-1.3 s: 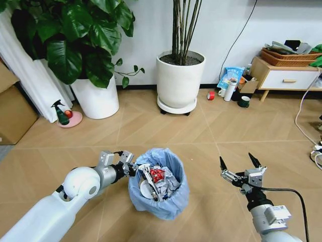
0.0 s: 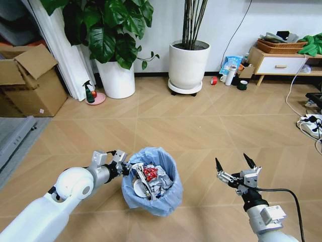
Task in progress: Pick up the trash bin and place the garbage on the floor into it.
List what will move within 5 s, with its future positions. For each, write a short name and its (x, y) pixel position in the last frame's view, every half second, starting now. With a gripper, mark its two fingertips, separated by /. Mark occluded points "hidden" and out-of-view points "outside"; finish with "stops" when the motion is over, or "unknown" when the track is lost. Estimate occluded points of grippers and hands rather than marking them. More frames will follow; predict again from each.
trash bin with blue liner: (152, 181) (153, 183) (154, 183) (154, 183) (154, 183) (154, 184) (154, 186) (151, 177) (126, 162) (115, 178) (114, 179)
robot's left gripper: (136, 164)/(136, 164) (137, 165)/(137, 165) (138, 165)/(138, 165) (137, 165)/(137, 165) (137, 165)/(137, 165) (137, 166)/(137, 166) (137, 167)/(137, 167) (132, 165)/(132, 165) (105, 157)/(105, 157) (86, 178)/(86, 178) (92, 179)/(92, 179)
robot's right gripper: (242, 155)/(218, 159) (242, 156)/(218, 160) (240, 157)/(216, 162) (239, 157)/(216, 162) (240, 158)/(216, 162) (240, 160)/(216, 164) (240, 161)/(216, 166) (242, 160)/(218, 164) (243, 159)/(219, 163) (245, 156)/(222, 161) (247, 155)/(223, 160)

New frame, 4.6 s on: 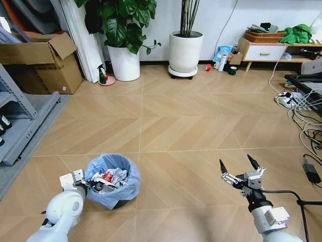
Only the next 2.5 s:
robot's left gripper: (88, 179)/(88, 179) (92, 180)/(93, 179) (86, 174)/(97, 170) (76, 157)/(97, 153) (58, 162)/(87, 160) (61, 166)/(89, 164)
robot's right gripper: (246, 156)/(222, 161) (246, 155)/(223, 160) (245, 154)/(222, 159) (254, 147)/(230, 150) (271, 159)/(245, 156) (274, 160)/(247, 157)

